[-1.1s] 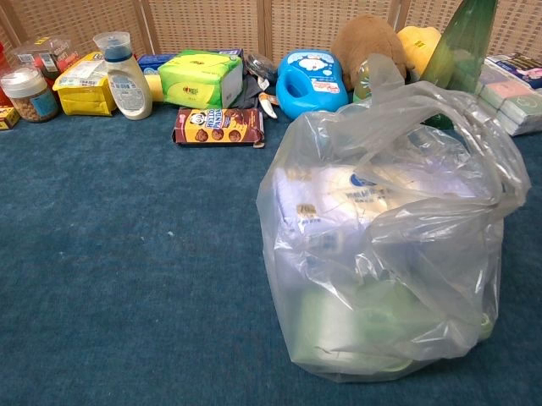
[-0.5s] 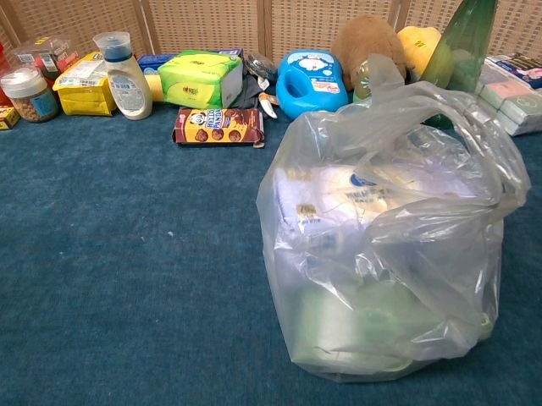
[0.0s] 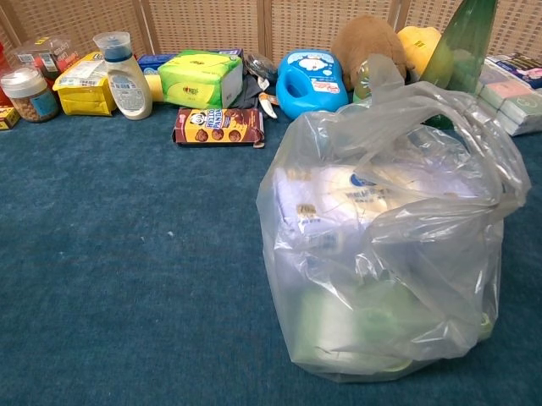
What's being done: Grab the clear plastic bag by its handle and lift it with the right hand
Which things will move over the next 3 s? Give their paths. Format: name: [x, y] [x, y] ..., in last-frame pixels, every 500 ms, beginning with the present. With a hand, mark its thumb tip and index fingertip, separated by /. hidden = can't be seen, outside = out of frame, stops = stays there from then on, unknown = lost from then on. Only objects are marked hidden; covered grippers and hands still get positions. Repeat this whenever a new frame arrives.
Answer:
clear plastic bag with goods: [387, 234] [387, 234] [387, 234] [381, 232] [384, 212] [398, 177] [416, 141]
five-fingered robot hand: outside [540, 55]/[506, 124] [540, 30]/[418, 134] [506, 19]/[368, 123] [478, 0]/[354, 0] outside outside

